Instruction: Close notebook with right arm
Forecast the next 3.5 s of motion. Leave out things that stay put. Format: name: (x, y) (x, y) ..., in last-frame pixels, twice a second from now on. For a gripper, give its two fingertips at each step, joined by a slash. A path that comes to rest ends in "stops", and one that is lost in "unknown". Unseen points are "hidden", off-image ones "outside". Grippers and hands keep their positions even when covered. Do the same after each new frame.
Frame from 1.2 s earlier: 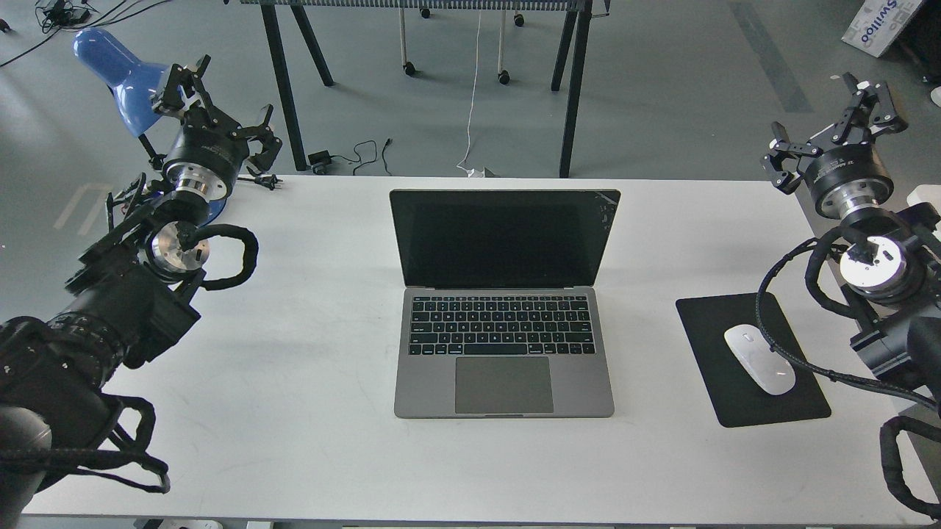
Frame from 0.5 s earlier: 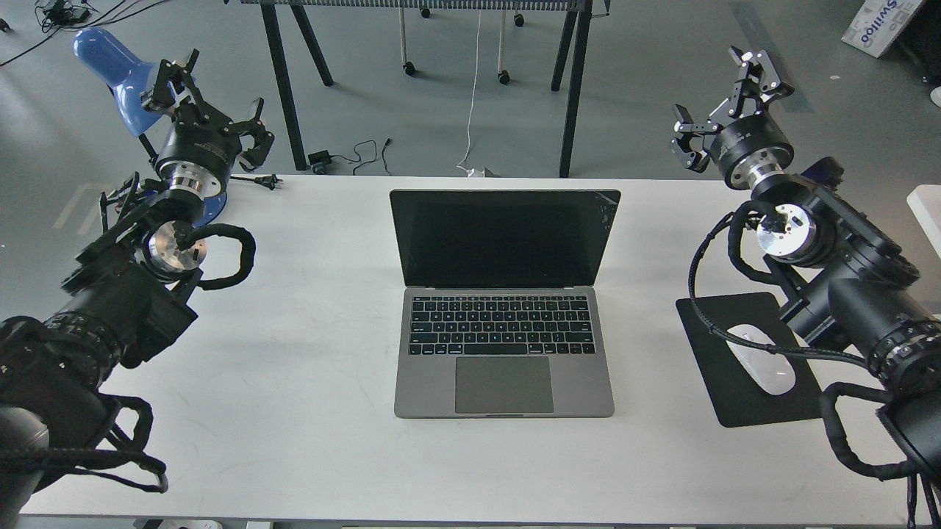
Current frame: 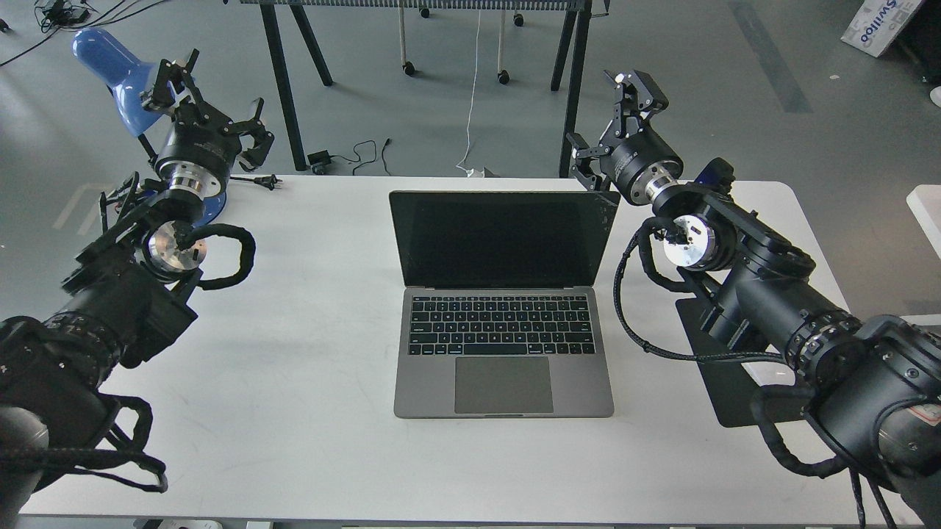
grey laptop: (504, 303) (504, 314) (504, 336) (504, 350) stops
robot's right gripper: (641, 78)/(605, 133) (620, 102)/(586, 158) (618, 139)/(588, 197) (595, 191)/(571, 248) (581, 267)/(570, 322) (589, 288)/(580, 341) (641, 170)/(608, 225) (805, 50)/(735, 99)

